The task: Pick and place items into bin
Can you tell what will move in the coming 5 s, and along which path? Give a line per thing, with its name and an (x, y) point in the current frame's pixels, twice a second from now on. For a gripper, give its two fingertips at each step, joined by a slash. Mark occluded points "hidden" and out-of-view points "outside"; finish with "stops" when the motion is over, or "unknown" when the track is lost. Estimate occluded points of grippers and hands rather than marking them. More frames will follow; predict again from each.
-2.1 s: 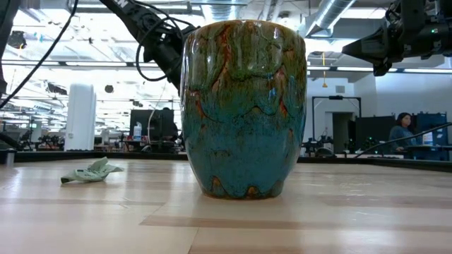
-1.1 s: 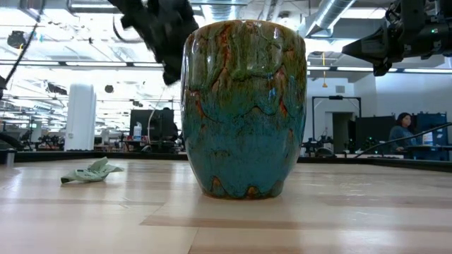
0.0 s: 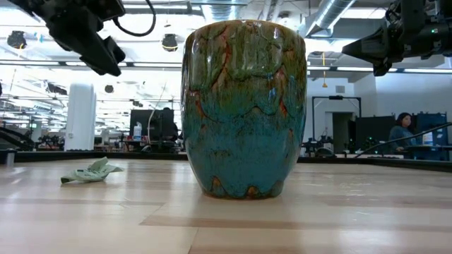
robot's left gripper: (118, 73)/(112, 66) (118, 74)/(109, 67) (125, 91)/(115, 86) (125, 79)/(113, 74) (120, 106)/(106, 103) (112, 161)/(98, 163) (116, 153)/(92, 154) (100, 158)/(71, 159) (101, 158)/(74, 159) (100, 140)/(69, 139) (104, 174)/(76, 179)

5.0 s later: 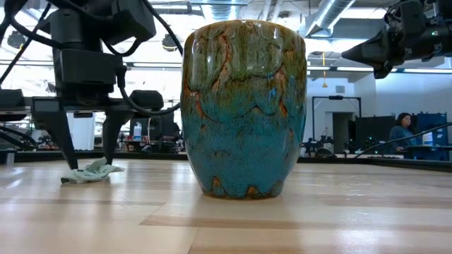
crumpled green plastic scrap: (101, 168) (97, 165) (125, 131) (126, 78) hidden hidden hidden hidden hidden hidden hidden
green plastic scrap with black print: (86, 175) (86, 175) (116, 176) stops
robot's left gripper: (104, 174)/(76, 179) (91, 178)/(78, 179) (113, 138)/(112, 138) (100, 49)/(100, 48) outside outside outside outside (102, 45)/(97, 38) (120, 96)/(115, 91) (103, 146)/(94, 143)

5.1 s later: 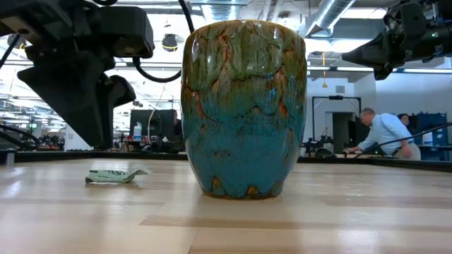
green plastic scrap with black print: (116, 176) (116, 176) (119, 176) (122, 176) (133, 175) (144, 161) (154, 139) (98, 33) hidden hidden hidden
robot's left gripper: (106, 145)/(97, 143) (120, 147)/(109, 141) (110, 178)/(98, 175) (117, 178)/(108, 179) (127, 172)/(119, 178) (131, 173)/(130, 174) (133, 154)/(133, 154) (90, 36)/(90, 36) outside outside outside
robot's right gripper: (342, 58)/(342, 58) (342, 58)/(342, 58) (343, 60)/(343, 60) (343, 65)/(343, 65) stops

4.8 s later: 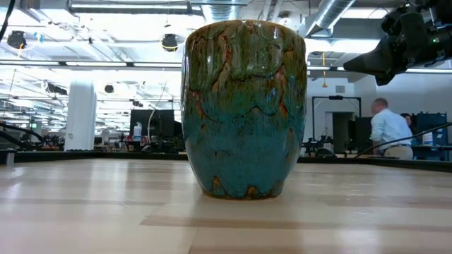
robot's left gripper: outside outside outside outside outside (24, 120)/(22, 120) (34, 108)/(32, 108) outside outside outside outside

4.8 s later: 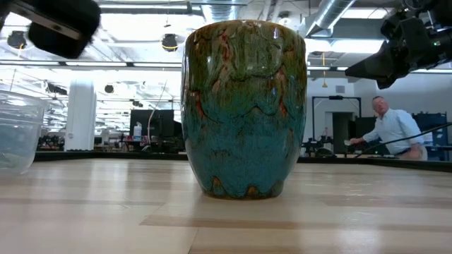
robot's left gripper: outside outside outside outside outside (18, 81)/(17, 81) (43, 48)/(43, 48) outside outside (118, 31)/(114, 27) (167, 54)/(168, 50)

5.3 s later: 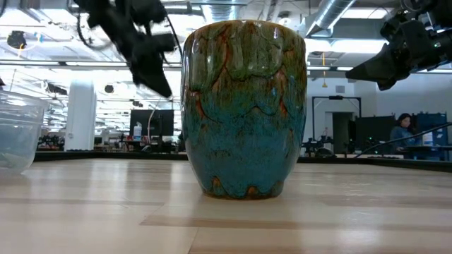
robot's left gripper: (168, 98)/(169, 95) (180, 144)/(180, 144) (197, 146)/(197, 145) (213, 143)/(213, 143) (220, 136)/(220, 136) (236, 144)/(236, 144) (240, 153)/(240, 153) (216, 147)/(216, 145) (226, 152)/(211, 154) (232, 156)/(213, 161) (230, 165)/(211, 170)

